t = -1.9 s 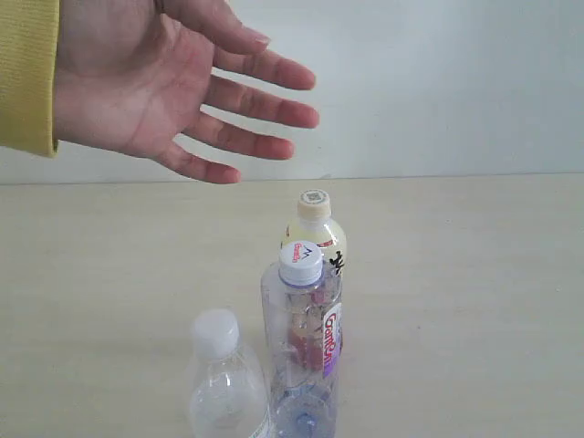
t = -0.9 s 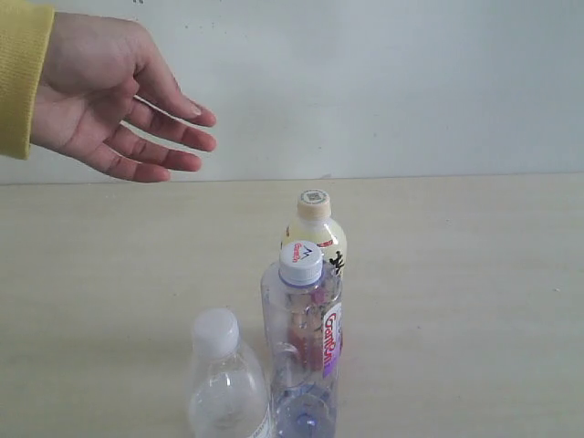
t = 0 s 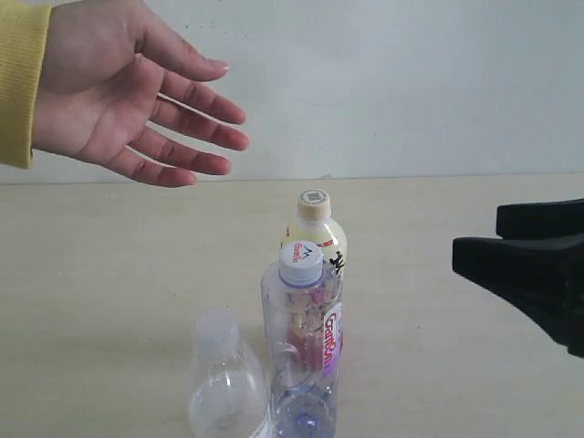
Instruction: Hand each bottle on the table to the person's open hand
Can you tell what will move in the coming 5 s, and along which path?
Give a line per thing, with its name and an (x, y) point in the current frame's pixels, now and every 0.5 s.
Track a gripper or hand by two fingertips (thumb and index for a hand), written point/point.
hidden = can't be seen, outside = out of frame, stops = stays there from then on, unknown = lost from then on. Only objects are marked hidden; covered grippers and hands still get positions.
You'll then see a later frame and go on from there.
clear Ganten water bottle: (302, 347) (302, 347) (301, 347) (299, 347) (300, 347) (301, 346) (302, 343) (291, 298) (222, 229) (160, 189) (115, 167)
person's hand: (226, 67)/(245, 118) (246, 29)/(276, 129) (192, 105)/(239, 193) (195, 187)/(226, 251) (180, 204)/(209, 264) (172, 190)/(204, 253) (165, 182)/(199, 248) (154, 165)/(198, 226) (163, 215)/(195, 178) (148, 228)/(178, 152) (111, 200)/(151, 143)
robot's right gripper: (458, 252)/(500, 219) (376, 313)/(410, 253) (330, 262)/(367, 206) (297, 263)/(333, 206) (279, 291)/(312, 226) (288, 281)/(311, 239) (294, 274)/(311, 244) (279, 216)/(296, 187) (196, 153)/(220, 119) (92, 59)/(125, 35) (76, 67)/(141, 39)

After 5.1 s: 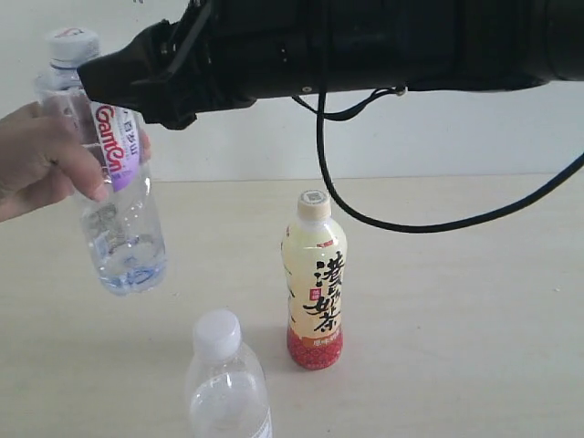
clear Ganten water bottle: (106, 162) (0, 173) hidden hidden hidden hidden hidden hidden hidden hidden hidden
clear bottle with white label: (228, 397) (228, 397) (228, 397) (223, 396) (208, 390) (193, 385) (166, 237) (170, 169) hidden hidden hidden
cream and red milk tea bottle: (314, 282) (314, 282) (314, 282) (314, 282) (314, 282) (314, 282) (314, 282) (314, 282) (314, 282) (314, 282) (307, 259)
person's hand: (103, 194)/(146, 141) outside outside outside outside (196, 92)/(253, 134) (174, 67)/(219, 109) (168, 201)/(196, 96) outside outside outside
robot's right gripper: (84, 79)/(145, 49) (100, 166)/(158, 125) (176, 339)/(218, 281) (207, 356)/(241, 293) (200, 347)/(222, 305) (186, 347)/(203, 308) (150, 178)/(176, 145) (164, 116)/(194, 87) (165, 90)/(234, 41) (278, 165)/(337, 124) (281, 221)/(344, 180)

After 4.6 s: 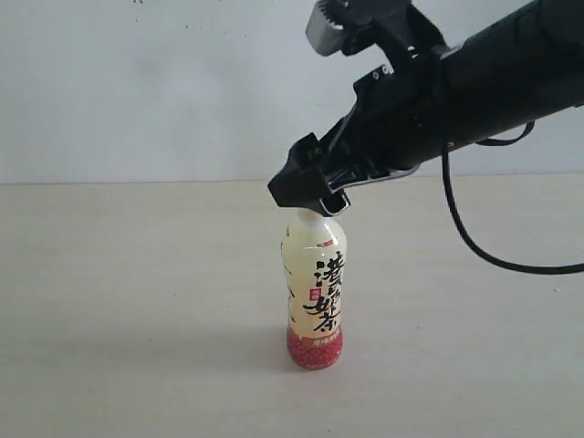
cream and red milk tea bottle: (314, 282) (305, 253) (296, 224) (287, 195) (203, 167) (180, 145) (163, 139) hidden hidden hidden hidden
person's hand: outside outside outside (187, 230)/(211, 133) (216, 207)/(232, 114) (207, 186)/(225, 115) (181, 180)/(214, 119) outside outside outside outside
robot's right gripper: (278, 193)/(344, 148) (286, 216)/(340, 181) (303, 217)/(327, 201) (264, 111)/(293, 97) (146, 52)/(183, 34) (116, 17)/(159, 2) outside (263, 72)/(308, 43) (427, 126)/(427, 126) (475, 211)/(475, 211) (479, 211)/(479, 211)

